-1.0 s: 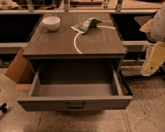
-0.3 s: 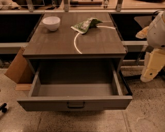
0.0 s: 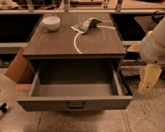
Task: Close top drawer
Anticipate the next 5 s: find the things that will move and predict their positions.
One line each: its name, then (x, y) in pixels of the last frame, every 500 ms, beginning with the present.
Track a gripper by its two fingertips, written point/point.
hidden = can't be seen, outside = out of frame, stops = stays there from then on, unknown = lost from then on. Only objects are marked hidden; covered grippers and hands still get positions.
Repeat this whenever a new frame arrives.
grey drawer with black handle: (76, 86) (76, 86) (76, 86) (76, 86) (76, 86) (76, 86) (76, 86) (76, 85) (76, 81) (76, 78) (76, 75)
robot gripper with yellow fingers: (128, 50)/(142, 93) (122, 63)/(139, 104) (117, 77)/(133, 114) (113, 91)/(125, 117) (114, 106)/(116, 110) (109, 110)/(111, 114) (104, 109)/(107, 113) (102, 106)/(104, 109) (102, 103)/(103, 106) (100, 98)/(102, 101) (98, 92)/(99, 95)

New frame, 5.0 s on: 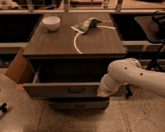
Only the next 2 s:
grey drawer with black handle: (76, 75) (76, 71) (77, 67) (77, 65) (77, 64)
robot gripper with yellow fingers: (98, 92)/(99, 95) (97, 87)/(98, 90) (96, 82)/(97, 85) (95, 79)/(97, 82) (96, 77)/(97, 79)

